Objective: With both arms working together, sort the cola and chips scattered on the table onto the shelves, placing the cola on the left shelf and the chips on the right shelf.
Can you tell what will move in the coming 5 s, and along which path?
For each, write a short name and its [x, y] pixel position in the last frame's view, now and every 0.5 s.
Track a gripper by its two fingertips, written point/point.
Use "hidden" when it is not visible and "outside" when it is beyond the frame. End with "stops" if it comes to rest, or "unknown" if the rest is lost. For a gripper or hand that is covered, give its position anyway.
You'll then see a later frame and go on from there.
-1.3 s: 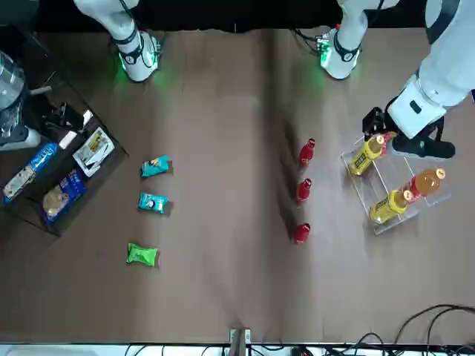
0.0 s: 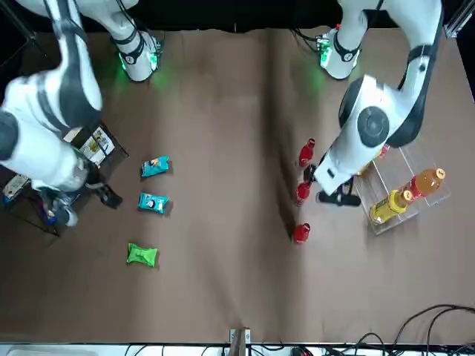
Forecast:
green chip packet: [142, 254] [142, 255] [142, 255] [142, 256] [140, 256] [110, 239] hidden hidden hidden hidden hidden
red cola bottle: [301, 234] [301, 234] [301, 234] [301, 234] [299, 235] [299, 236] [299, 236] [299, 236] [311, 233] [329, 221] [377, 175]
left gripper: [121, 200]/[114, 208] [127, 217]/[122, 228] [134, 234]/[129, 249] [140, 250]/[137, 268] [136, 254]/[134, 266] [105, 240]/[107, 252] outside outside outside outside outside
right gripper: [306, 178]/[321, 191] [303, 192]/[318, 205] [301, 207]/[314, 218] [298, 221]/[311, 231] [297, 223]/[308, 233] [298, 226]/[307, 233] [298, 226]/[306, 233] [298, 225]/[306, 232] [310, 223]/[318, 230] [330, 212]/[339, 219] [385, 165]/[391, 174]

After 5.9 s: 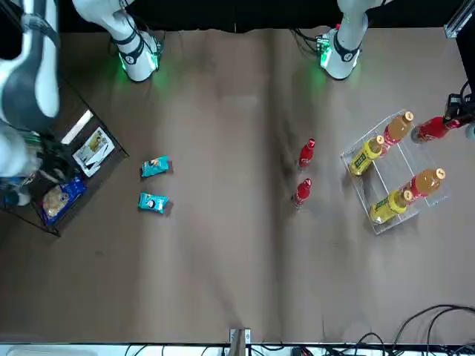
teal chip packet: [153, 202] [153, 202] [153, 202] [153, 202] [152, 203] [145, 205] [106, 198] [32, 153] hidden hidden hidden
red cola bottle: [435, 129] [428, 129] [421, 128] [415, 127] [420, 126] stops
left gripper: [75, 165]/[67, 182] [100, 175]/[93, 194] [125, 185]/[120, 206] [148, 194]/[145, 218] [152, 195]/[149, 216] [143, 199]/[142, 212] [100, 194]/[101, 206] [21, 153]/[28, 163] outside outside outside
right gripper: [451, 118]/[456, 128] [443, 117]/[448, 127] [435, 116]/[441, 126] [428, 115]/[434, 124] [430, 112]/[437, 120] [414, 119]/[426, 128] [341, 141]/[358, 153] [305, 167]/[319, 180] [298, 178]/[311, 190] [298, 183]/[311, 194] [300, 184]/[310, 192]

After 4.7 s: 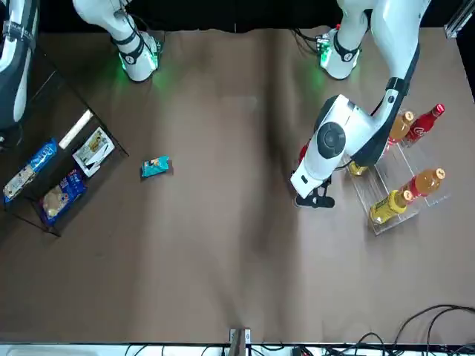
teal chip packet: [155, 166] [155, 166] [155, 166] [155, 166] [155, 166] [155, 166] [155, 166] [155, 166] [145, 163] [105, 150] [60, 122]
red cola bottle: [302, 193] [302, 193] [302, 194] [314, 206] [353, 184] [394, 157] [422, 145] [436, 141] [437, 146] [435, 148] [435, 149]
left gripper: outside outside outside [54, 141]/[47, 154] [97, 152]/[92, 168] [142, 162]/[140, 181] [151, 160]/[151, 180] [154, 160]/[156, 177] [143, 160]/[146, 173] [99, 150]/[105, 161] [50, 122]/[59, 133]
right gripper: [298, 183]/[311, 194] [301, 184]/[310, 191] [301, 185]/[310, 191] [314, 193]/[322, 200] [356, 170]/[363, 177] [402, 143]/[409, 150] [435, 132]/[441, 141] [452, 128]/[457, 137] [453, 131]/[458, 141] [450, 132]/[456, 141] [442, 130]/[449, 143]

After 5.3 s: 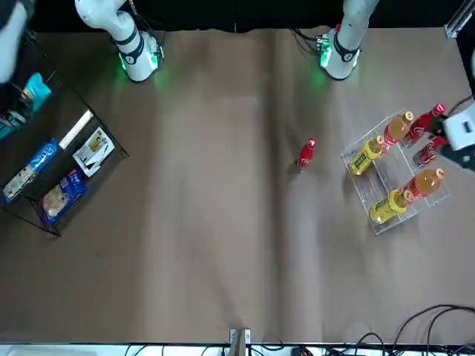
teal chip packet: [31, 95] [18, 77] [21, 80] [24, 84] [29, 88] [36, 89] stops
left gripper: [21, 95]/[30, 106] [8, 79]/[16, 89] [10, 82]/[19, 92] [14, 86]/[23, 96] [17, 90]/[25, 100] [13, 94]/[23, 111] [49, 140]/[45, 148] [69, 149]/[65, 156] [89, 150]/[85, 157] [84, 150]/[80, 158] [81, 136]/[77, 144]
right gripper: [432, 128]/[442, 147] [345, 120]/[357, 140] [326, 128]/[338, 144] [311, 137]/[325, 149] [298, 145]/[313, 153] [299, 145]/[312, 153] [302, 146]/[312, 153] stops

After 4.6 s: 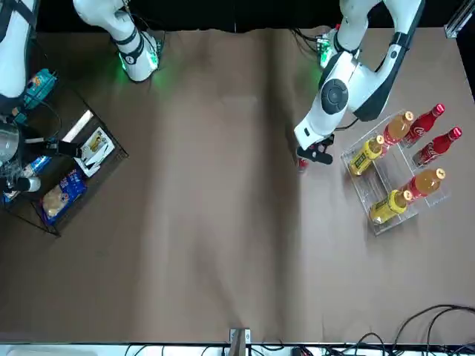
red cola bottle: [304, 157] [304, 157] [306, 159] [316, 158] [343, 150] [385, 147] [417, 146] [440, 145] [462, 149] [463, 157] [455, 168]
left gripper: [82, 151]/[79, 158] [81, 132]/[77, 140] [83, 122]/[78, 129] [89, 123]/[84, 130] [90, 123]/[86, 130] [88, 118]/[84, 125] [81, 111]/[76, 118] [83, 111]/[78, 118] [82, 111]/[78, 119] [82, 111]/[78, 119] [86, 109]/[82, 117]
right gripper: [303, 147]/[312, 153] [303, 146]/[312, 152] [305, 147]/[314, 153] [316, 145]/[325, 151] [345, 136]/[354, 144] [392, 134]/[400, 143] [428, 134]/[435, 143] [452, 133]/[459, 142] outside outside [469, 155]/[474, 164]

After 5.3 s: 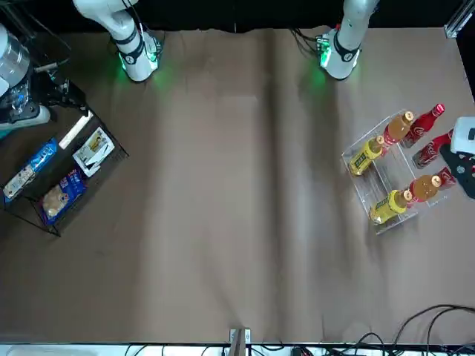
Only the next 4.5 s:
left gripper: [89, 108]/[85, 116] [88, 109]/[84, 117] [87, 110]/[83, 117] [88, 109]/[84, 116] [90, 109]/[86, 116] [91, 109]/[86, 116] [93, 109]/[88, 117] [96, 110]/[92, 117] stops

